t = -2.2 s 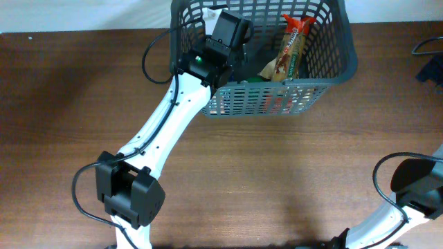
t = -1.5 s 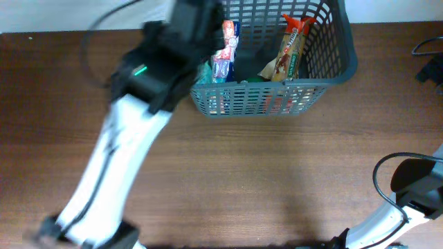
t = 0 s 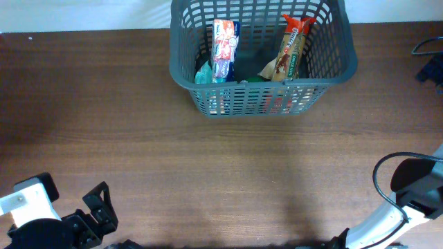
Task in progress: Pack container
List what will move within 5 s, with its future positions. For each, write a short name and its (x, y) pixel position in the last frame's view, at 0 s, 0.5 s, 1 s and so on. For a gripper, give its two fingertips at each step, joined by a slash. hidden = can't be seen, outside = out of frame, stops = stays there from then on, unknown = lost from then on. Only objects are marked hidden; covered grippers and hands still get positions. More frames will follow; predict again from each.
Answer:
robot's left gripper: (56, 206)/(105, 186) (81, 189)/(128, 173) (112, 153)/(155, 150) (107, 166)/(149, 165) (120, 165)/(158, 165) (122, 166)/(157, 164) (124, 163)/(160, 167) (121, 165)/(158, 168) stops

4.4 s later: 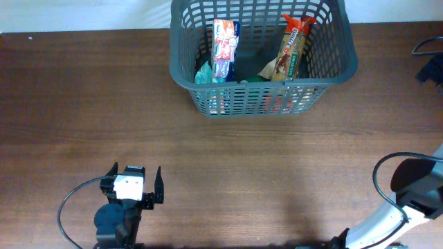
robot's right gripper: (426, 85)/outside (426, 85)/outside (426, 85)/outside (432, 75)/outside (438, 26)/outside (398, 82)/(442, 104) (362, 127)/(403, 134) (348, 141)/(388, 144) (344, 141)/(387, 140) (330, 142)/(370, 140) (324, 143)/(362, 140)

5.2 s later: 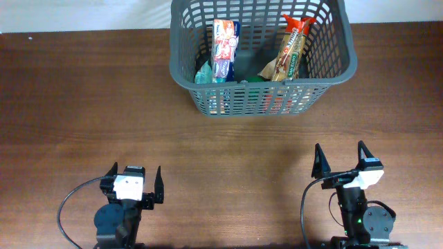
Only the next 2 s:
robot's right gripper: (320, 145)/(357, 142) (310, 151)/(345, 146) stops

